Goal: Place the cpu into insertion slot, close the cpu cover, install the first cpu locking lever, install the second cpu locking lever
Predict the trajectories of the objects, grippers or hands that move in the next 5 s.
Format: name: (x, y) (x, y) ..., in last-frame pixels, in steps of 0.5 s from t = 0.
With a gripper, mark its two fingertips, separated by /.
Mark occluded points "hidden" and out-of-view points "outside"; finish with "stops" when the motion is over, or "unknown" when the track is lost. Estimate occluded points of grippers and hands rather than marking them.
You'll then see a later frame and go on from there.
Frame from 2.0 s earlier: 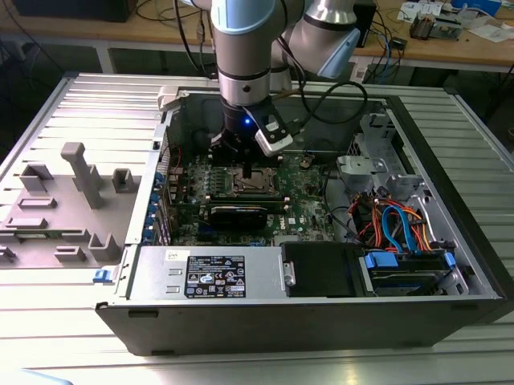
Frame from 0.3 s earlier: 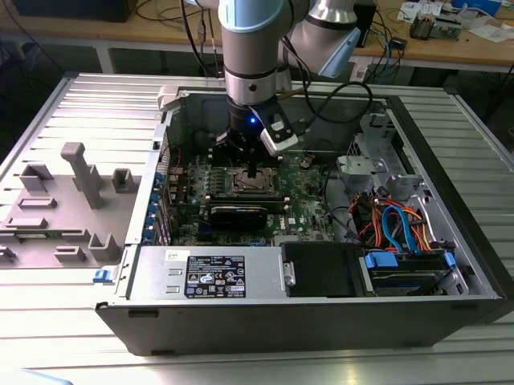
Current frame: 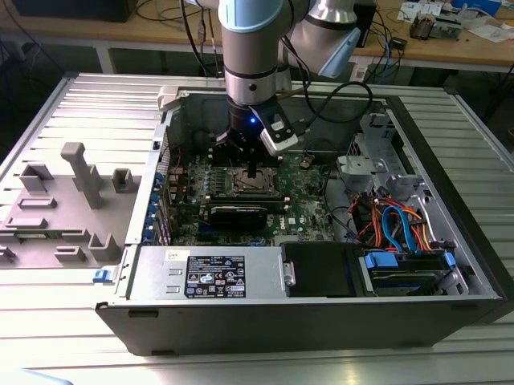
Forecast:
gripper: (252, 175)/(252, 175) (252, 175)/(252, 175) (252, 175)/(252, 175) (253, 169)/(252, 169) (253, 164)/(253, 164) (252, 163)/(252, 163) (250, 163)/(249, 164) (250, 160)/(249, 160) (250, 160)/(249, 160) (247, 160)/(246, 160) (236, 160)/(235, 160)

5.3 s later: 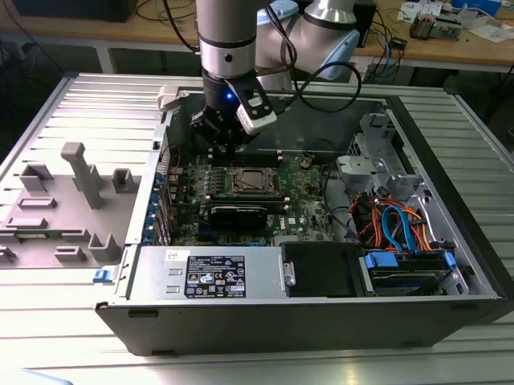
gripper: (230, 159)/(229, 159) (229, 159)/(229, 159) (229, 158)/(229, 158) (229, 157)/(229, 157) (226, 156)/(226, 156) (222, 156)/(222, 156) (220, 153)/(220, 153) (219, 152)/(219, 152) (218, 150)/(218, 150) (218, 144)/(217, 144) (218, 143)/(217, 143)

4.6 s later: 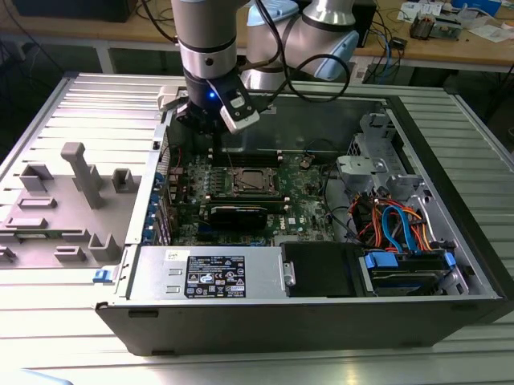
metal CPU locking lever: (230, 158) (230, 158) (231, 157) (231, 157) (231, 156) (233, 156) (234, 156) (242, 159) (248, 160) stops
gripper: (218, 143)/(217, 143) (218, 144)/(217, 144) (218, 146)/(218, 146) (221, 147)/(221, 147) (226, 147)/(225, 147) (228, 148)/(227, 148) (231, 149)/(231, 149) (234, 149)/(234, 149) (236, 149)/(236, 149) (239, 151)/(238, 151) (241, 151)/(241, 151)

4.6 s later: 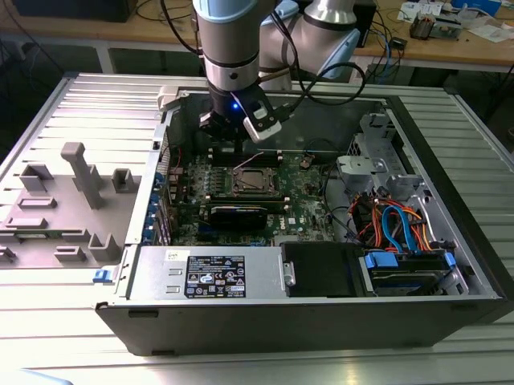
gripper: (239, 151)/(239, 151) (242, 151)/(242, 151) (243, 152)/(242, 152) (247, 153)/(247, 153) (248, 153)/(248, 153) (249, 155)/(248, 155) stops

